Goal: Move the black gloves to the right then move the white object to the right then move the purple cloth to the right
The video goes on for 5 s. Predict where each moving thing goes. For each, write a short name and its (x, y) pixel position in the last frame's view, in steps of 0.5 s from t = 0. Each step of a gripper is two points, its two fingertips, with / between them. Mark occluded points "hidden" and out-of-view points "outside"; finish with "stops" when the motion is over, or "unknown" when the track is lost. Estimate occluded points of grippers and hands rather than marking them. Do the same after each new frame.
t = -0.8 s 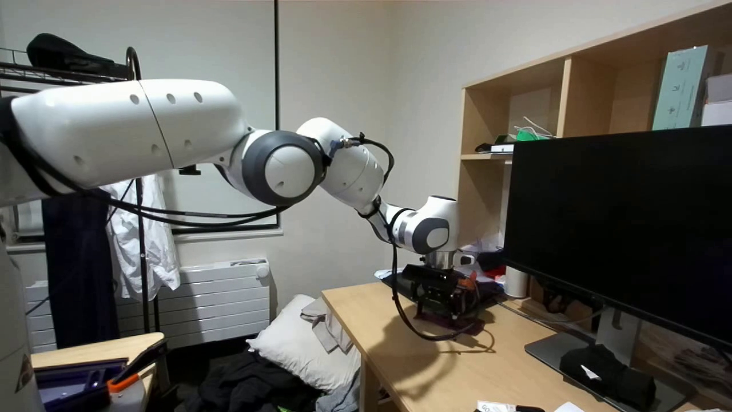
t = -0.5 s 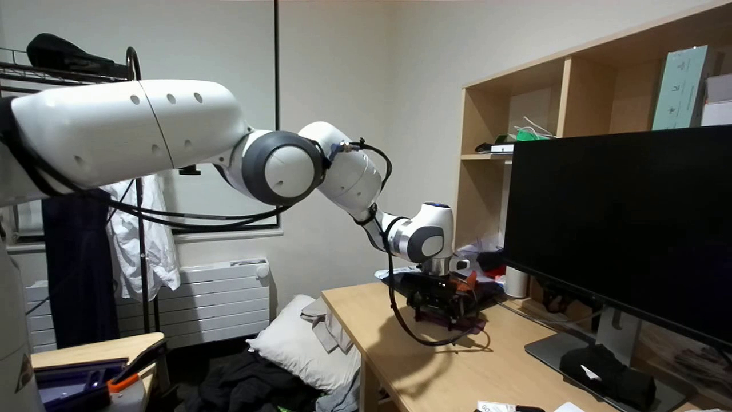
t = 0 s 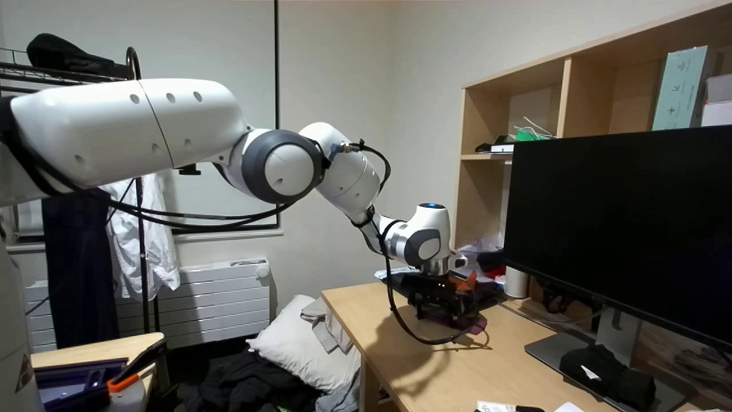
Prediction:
gripper: (451, 325)/(422, 318) (452, 324)/(423, 317) (454, 321)/(424, 317) (444, 323)/(426, 322) (442, 323)/(437, 323) (454, 320)/(440, 322) (452, 320)/(423, 324) (438, 326)/(415, 328) (437, 325)/(423, 327) (420, 299)/(395, 306) (423, 306)/(396, 315)

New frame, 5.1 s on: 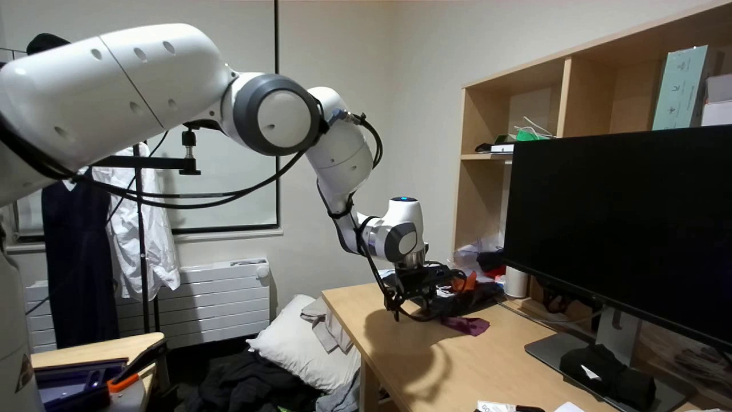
purple cloth: (455, 322) (455, 322) (453, 323) (453, 328) (487, 333) (524, 348) (560, 363) (584, 373) hidden hidden (564, 407)
gripper: (426, 311)/(398, 319) (429, 316)/(406, 322) (425, 325)/(415, 328) (423, 334)/(422, 334) (477, 317)/(474, 318) (527, 301)/(524, 301) (581, 300)/(576, 299) (597, 337)/(593, 336) (591, 397)/(587, 395) outside (564, 376)/(548, 362)

